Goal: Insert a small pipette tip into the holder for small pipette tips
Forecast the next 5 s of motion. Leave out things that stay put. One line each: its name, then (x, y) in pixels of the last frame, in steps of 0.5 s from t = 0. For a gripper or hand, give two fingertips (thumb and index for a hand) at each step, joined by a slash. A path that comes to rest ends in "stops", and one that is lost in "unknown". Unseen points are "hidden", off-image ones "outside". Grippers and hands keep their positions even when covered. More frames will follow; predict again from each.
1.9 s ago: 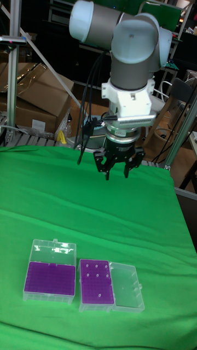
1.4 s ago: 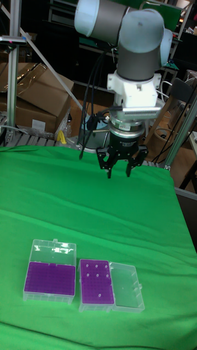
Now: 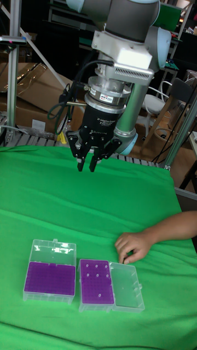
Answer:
black two-finger gripper: (80, 171)/(92, 172) (82, 172)/(90, 172) (83, 172)/(88, 173) (85, 174)/(88, 174) (90, 180)/(93, 181) (95, 187)/(98, 187) (91, 187)/(94, 188) (86, 191)/(95, 191) (83, 203)/(98, 203) (81, 226)/(95, 226) (79, 242)/(94, 241)

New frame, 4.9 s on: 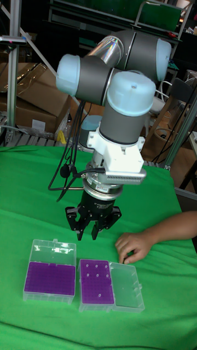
small clear pipette tip: (87, 266) (87, 266) (86, 266) (85, 266) (85, 267) (85, 267) (85, 267) (85, 267) (85, 267) (84, 266) (81, 264)
black two-finger gripper: (79, 240)/(94, 240) (79, 248)/(92, 247) (79, 255)/(91, 254) (79, 262)/(90, 261) (80, 267)/(89, 267) (81, 269)/(89, 269) (82, 270)/(88, 270) (83, 271)/(88, 271) (83, 271)/(87, 271) (83, 269)/(87, 269) (80, 267)/(84, 267)
human hand: (126, 262)/(121, 263) (130, 266)/(125, 267) (134, 269)/(129, 271) (134, 270)/(130, 273) (133, 270)/(129, 274) (133, 269)/(129, 274) (133, 269)/(129, 274) stops

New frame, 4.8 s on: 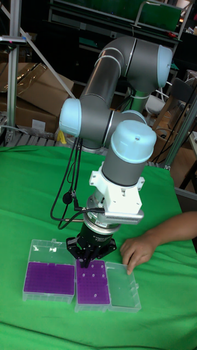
small clear pipette tip: (84, 265) (77, 263) (70, 261) (59, 269) (49, 275) (46, 274) (44, 272) (41, 271) (39, 270) (37, 268) (37, 268)
black two-finger gripper: (83, 268)/(86, 268) (76, 265)/(80, 265) (70, 263)/(73, 263) (59, 271)/(62, 271) (50, 277)/(53, 277) (47, 276)/(50, 275) (44, 274)/(47, 273) (42, 272)/(45, 272) (39, 271)/(43, 270) (37, 269)/(41, 269) (37, 270)/(40, 269)

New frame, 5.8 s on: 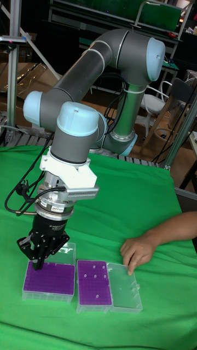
black two-finger gripper: (36, 270)/(40, 269) (39, 268)/(44, 267) (47, 267)/(54, 265) (66, 265)/(73, 265) (85, 264)/(92, 264) (92, 265)/(99, 265) (91, 268)/(98, 268) (91, 269)/(98, 270) (91, 270)/(97, 270) (92, 271)/(97, 271) (93, 272)/(96, 272)

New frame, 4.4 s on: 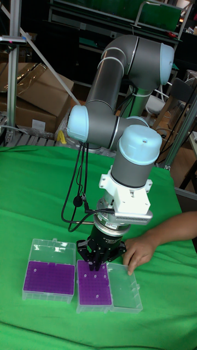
small clear pipette tip: (94, 267) hidden hidden hidden hidden hidden (49, 271) (45, 271) (42, 272) (39, 272) (39, 272)
black two-finger gripper: (92, 271)/(97, 271) (93, 272)/(96, 272) (92, 269)/(95, 269) (90, 264)/(94, 264) (80, 264)/(83, 265) (63, 269)/(66, 269) (49, 273)/(52, 272) (46, 273)/(49, 272) (42, 273)/(45, 272) (39, 273)/(42, 272) (39, 272)/(42, 271)

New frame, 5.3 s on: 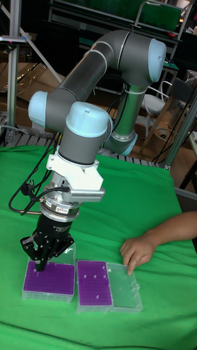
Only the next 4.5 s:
small clear pipette tip: (38, 272) (39, 271) (40, 270) (40, 270) (40, 270) (39, 269) (37, 269) (36, 268) stops
black two-finger gripper: (39, 271)/(42, 271) (39, 271)/(42, 271) (40, 271)/(43, 271) (40, 270)/(43, 269) (39, 269)/(44, 268) (39, 268)/(44, 267) (38, 269)/(43, 269) (37, 269)/(42, 269) (35, 265)/(42, 264) (34, 262)/(42, 260)

